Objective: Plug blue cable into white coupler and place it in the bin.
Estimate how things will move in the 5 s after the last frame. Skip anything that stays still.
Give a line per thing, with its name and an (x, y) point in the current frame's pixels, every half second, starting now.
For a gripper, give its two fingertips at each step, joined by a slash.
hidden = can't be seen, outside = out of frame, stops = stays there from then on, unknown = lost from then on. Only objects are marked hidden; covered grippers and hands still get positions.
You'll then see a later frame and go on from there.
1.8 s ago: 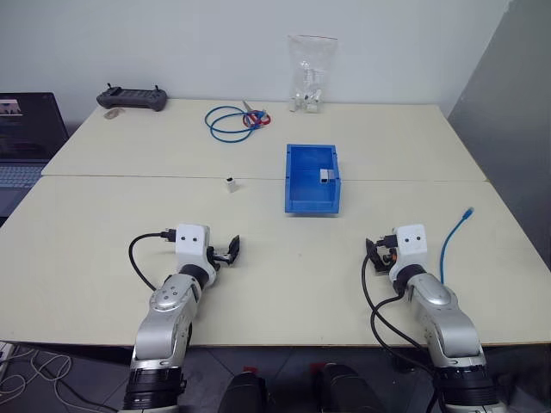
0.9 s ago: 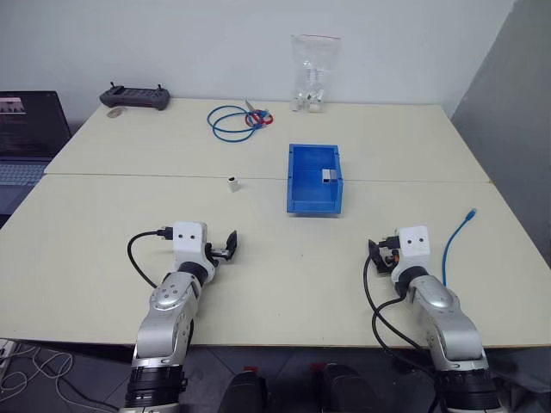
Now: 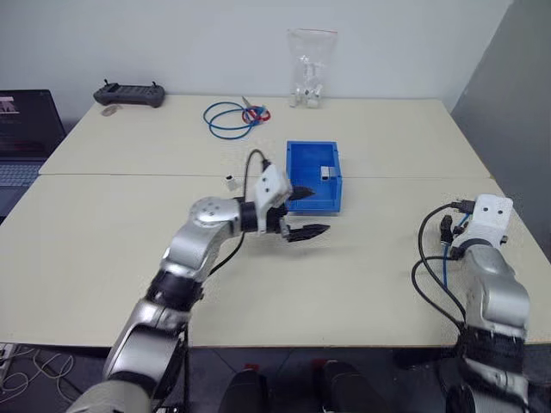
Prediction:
short blue ethernet cable: (449, 243) (457, 245) (401, 248) (334, 261) (307, 267) (312, 257) (327, 233) (343, 210) (346, 224) stops
left gripper: (330, 226)/(315, 192) (342, 236)/(333, 200) (287, 252)/(269, 222) (245, 276)/(215, 258) (242, 272)/(218, 249) (265, 269)/(259, 241) (278, 261)/(274, 244) (292, 253)/(290, 246) (303, 268)/(300, 263) (304, 271)/(301, 267) (302, 266)/(299, 259)
right gripper: (448, 216)/(486, 224) (455, 231)/(464, 233) (391, 242)/(394, 241) (322, 258)/(324, 247) (316, 279)/(321, 257) (335, 283)/(344, 262) (328, 273)/(337, 257) (320, 264)/(329, 253) (305, 257)/(311, 250) (300, 257)/(303, 253) (300, 251)/(303, 248)

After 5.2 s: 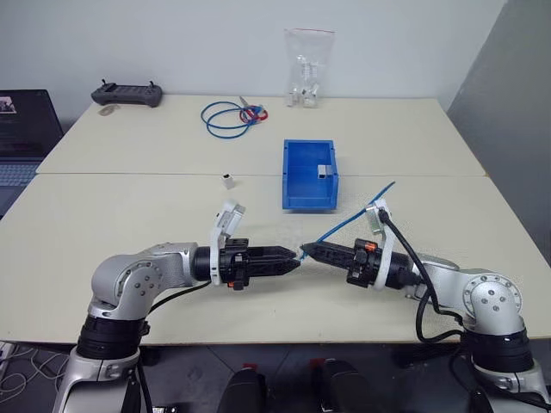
short blue ethernet cable: (348, 221) (387, 203) (399, 194) (410, 196) (419, 203) (414, 202) (408, 202) (393, 191) (395, 200) stops
white coupler: (227, 182) (237, 179) hidden hidden hidden hidden (252, 215) (304, 253) (305, 262) stops
left gripper: (300, 263)/(297, 254) (253, 222)/(224, 211) (257, 189)/(220, 188) (258, 182)/(222, 182) (247, 178)/(230, 178) (251, 194)/(239, 191) (254, 210)/(248, 204) (306, 256)/(303, 244) (304, 271)/(304, 252) (305, 277)/(304, 251) (308, 270)/(306, 254)
right gripper: (300, 248)/(302, 245) (335, 224)/(337, 220) (344, 213)/(346, 211) (353, 214)/(355, 212) (362, 219)/(363, 217) (357, 222)/(358, 219) (352, 224)/(353, 222) (338, 221)/(340, 219) (340, 228)/(342, 225) stops

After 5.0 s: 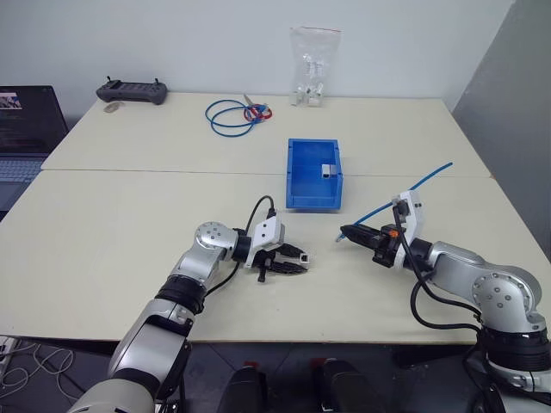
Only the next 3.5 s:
short blue ethernet cable: (395, 202) (380, 201) (361, 199) (343, 196) (334, 196) (320, 195) (313, 197) (309, 201)
right gripper: (340, 229)/(342, 226) (328, 235)/(330, 232) (314, 244)/(316, 238) (300, 250)/(302, 243) (299, 255)/(299, 247) (298, 260)/(297, 251) (295, 263)/(295, 254) (291, 265)/(293, 256)

